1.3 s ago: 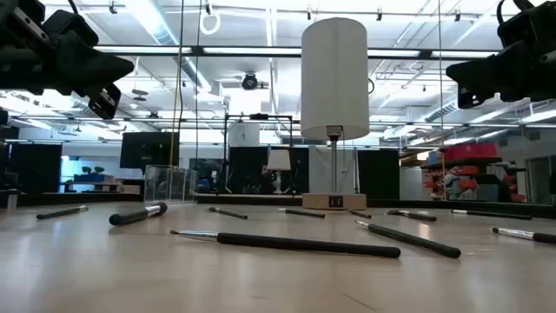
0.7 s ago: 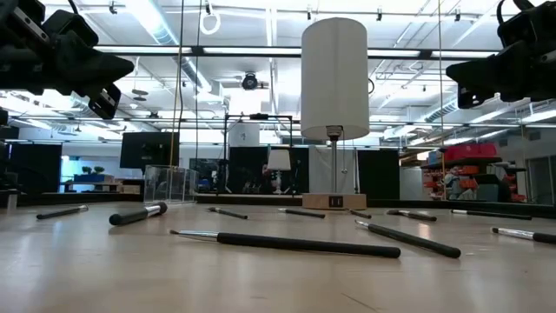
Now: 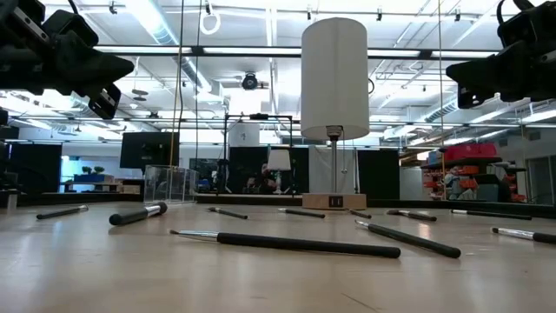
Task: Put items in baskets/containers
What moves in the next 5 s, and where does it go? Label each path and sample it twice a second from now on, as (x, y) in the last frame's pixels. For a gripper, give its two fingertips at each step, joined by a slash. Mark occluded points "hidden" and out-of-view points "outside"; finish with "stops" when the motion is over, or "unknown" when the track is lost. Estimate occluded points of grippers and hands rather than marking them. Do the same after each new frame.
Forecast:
fluffy tapered makeup brush: (411, 215) (411, 215) (411, 215) (411, 215) (411, 215) (411, 215) (411, 215) (409, 215) (407, 215) (407, 215) (409, 200)
robot's left gripper: (132, 70)/(131, 69) (132, 70)/(131, 69) (132, 70)/(131, 69) (136, 73)/(135, 72) (142, 78)/(142, 77) stops
robot's right gripper: (450, 72)/(449, 73) (450, 72)/(449, 73) (450, 72)/(449, 73) outside (408, 90)/(408, 92) (401, 120)/(401, 121) (412, 171)/(419, 176) (396, 204)/(416, 205) (404, 228)/(414, 226) (414, 228)/(415, 228) (425, 214)/(425, 214)

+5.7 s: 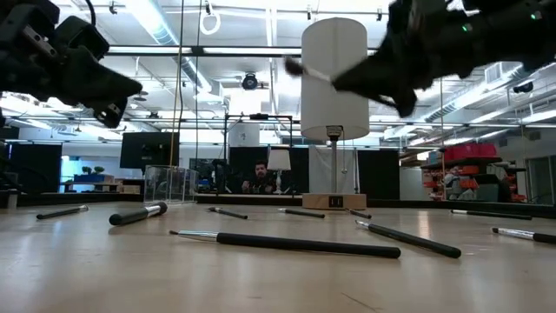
fluffy tapered makeup brush: (341, 84) (304, 44) (275, 6) (275, 3) (275, 3) (264, 26) (234, 86) (201, 118) (190, 136) (190, 153) (190, 168)
robot's left gripper: (142, 89)/(141, 88) (178, 86)/(169, 70) (251, 42)/(239, 18) outside outside outside (243, 76)/(243, 75) (201, 114)/(202, 114) (189, 134)/(190, 134) (193, 156)/(195, 155) (190, 165)/(193, 164)
robot's right gripper: (333, 77)/(333, 78) (301, 44)/(300, 44) outside outside outside (264, 11)/(264, 19) (282, 109)/(286, 123) (281, 112)/(287, 124) (277, 93)/(282, 107) stops

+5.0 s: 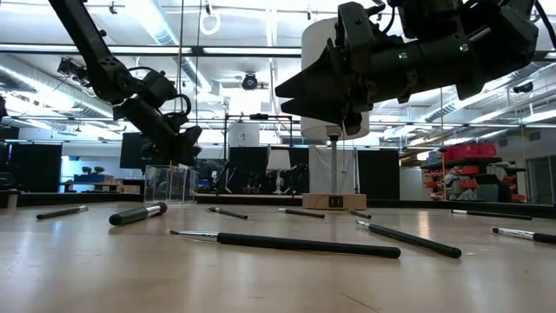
thin black makeup brush: (358, 213) (358, 213) (358, 213) (358, 213) (359, 213) (361, 213) (361, 210) (306, 133) (286, 63) (290, 59) (279, 60)
robot's left gripper: (190, 165)/(193, 164) (188, 165)/(195, 164) (197, 116)/(203, 111) (214, 103)/(216, 98) (202, 103)/(203, 97) (203, 102)/(204, 95) (202, 102)/(201, 94) (210, 120)/(209, 113) (267, 76)/(263, 55) (284, 43)/(282, 30) (275, 20)/(274, 18)
robot's right gripper: (276, 93)/(282, 108) (276, 93)/(282, 108) (308, 100)/(312, 114) (400, 172)/(412, 178) (341, 198)/(361, 201) (367, 227)/(368, 226) (344, 207)/(345, 207) (290, 119)/(290, 119) (279, 55)/(279, 55) (281, 46)/(281, 46) (280, 54)/(281, 59)

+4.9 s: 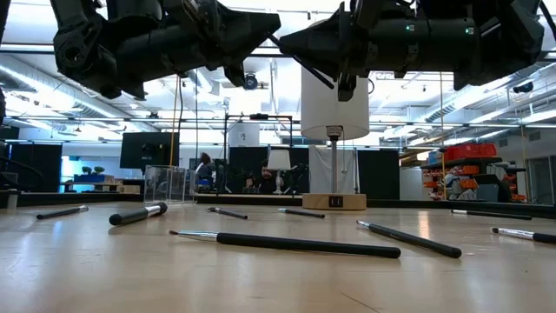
thin black makeup brush: (293, 56) (225, 77) (176, 101) (170, 134) (167, 158) (165, 166) (166, 170) (170, 175) stops
robot's left gripper: (278, 20)/(277, 18) (241, 60)/(240, 59) (184, 96)/(185, 96) (184, 127)/(185, 127) (179, 157)/(180, 157) (179, 158)/(179, 158) (181, 159)/(182, 159) (181, 155)/(185, 155) (181, 111)/(184, 109) (162, 101)/(162, 91) (58, 140)/(60, 132)
robot's right gripper: (280, 48)/(281, 50) (281, 78)/(285, 89) (281, 87)/(286, 98) (281, 86)/(286, 98) (281, 86)/(286, 98) (281, 86)/(286, 98) (281, 86)/(286, 98) (281, 86)/(286, 98) (283, 96)/(288, 107) (281, 109)/(287, 115) (282, 114)/(288, 120)

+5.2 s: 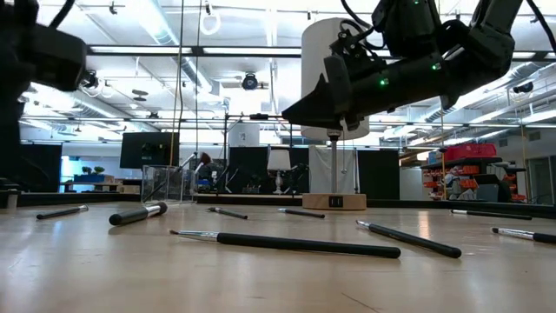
thick round-headed makeup brush: (139, 214) (139, 214) (139, 214) (137, 214) (182, 172) (226, 131) (271, 90) (276, 86) (277, 99) (281, 105) (274, 101)
robot's left gripper: (22, 176)/(23, 172) (113, 190)/(133, 175) (137, 210)/(160, 210) (137, 228)/(142, 229) (161, 209)/(165, 209) (243, 136)/(246, 136) (272, 91)/(275, 90) (279, 80)/(284, 78) (277, 113)/(288, 107) (283, 112)/(290, 108) (292, 105)/(295, 103)
robot's right gripper: (282, 115)/(288, 120) (283, 117)/(289, 121) (283, 119)/(289, 123) (284, 121)/(289, 124) (294, 110)/(293, 116) (304, 154)/(302, 164) (294, 68)/(293, 89) (284, 66)/(284, 69) (287, 101)/(287, 103) (281, 84)/(280, 85) (283, 83)/(281, 88)

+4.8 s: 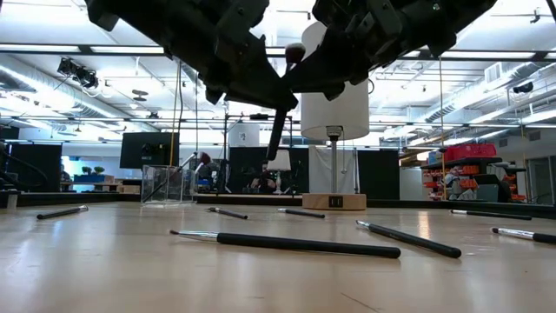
thick round-headed makeup brush: (283, 103) (260, 98) (214, 110) (185, 128) (183, 158) (177, 171) (175, 176) (173, 179) stops
robot's left gripper: (292, 105)/(294, 102) (261, 107)/(264, 105) (209, 89)/(211, 89) (188, 132)/(190, 132) (187, 160)/(190, 160) (176, 170)/(179, 171) (176, 173)/(180, 174) (173, 170)/(179, 172) (180, 106)/(186, 105) (173, 69)/(176, 65) (180, 129)/(182, 127)
robot's right gripper: (282, 85)/(282, 87) (306, 79)/(304, 87) (317, 80)/(317, 93) (318, 79)/(317, 92) (320, 74)/(319, 90) (320, 74)/(319, 90) (320, 74)/(319, 90) (320, 74)/(319, 90) (320, 75)/(319, 90) (318, 79)/(317, 92) (317, 79)/(317, 92)

